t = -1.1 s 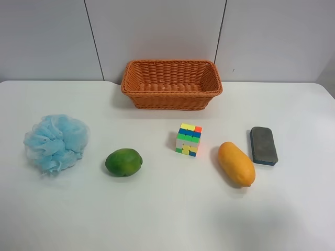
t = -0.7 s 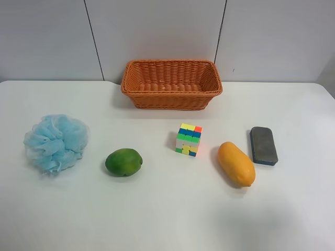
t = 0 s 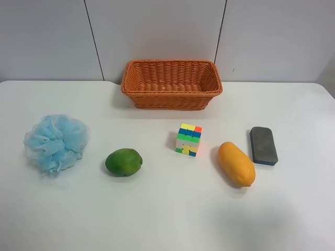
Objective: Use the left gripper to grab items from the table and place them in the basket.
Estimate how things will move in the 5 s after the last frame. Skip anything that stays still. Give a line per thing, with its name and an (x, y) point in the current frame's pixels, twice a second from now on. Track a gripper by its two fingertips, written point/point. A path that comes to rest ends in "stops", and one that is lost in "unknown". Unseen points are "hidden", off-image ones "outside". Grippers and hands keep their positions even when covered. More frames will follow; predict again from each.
green lime: (124, 162) (124, 162) (124, 162) (124, 162) (124, 162) (124, 162) (124, 162) (127, 140) (134, 118) (145, 104) (157, 90)
black left gripper: outside outside (112, 153)/(93, 109) (140, 177)/(124, 138) (138, 174)/(126, 145) (130, 174)/(122, 150) (129, 176)/(122, 155) (132, 155)/(124, 133) (138, 133)/(131, 112) (150, 115)/(144, 98) (161, 98)/(156, 83)

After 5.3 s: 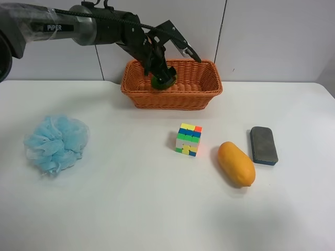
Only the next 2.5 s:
green lime: (164, 81) (173, 80) (178, 79) stops
black left gripper: (169, 86)/(164, 74) (158, 69)/(153, 57) (152, 58)/(147, 46) outside outside outside

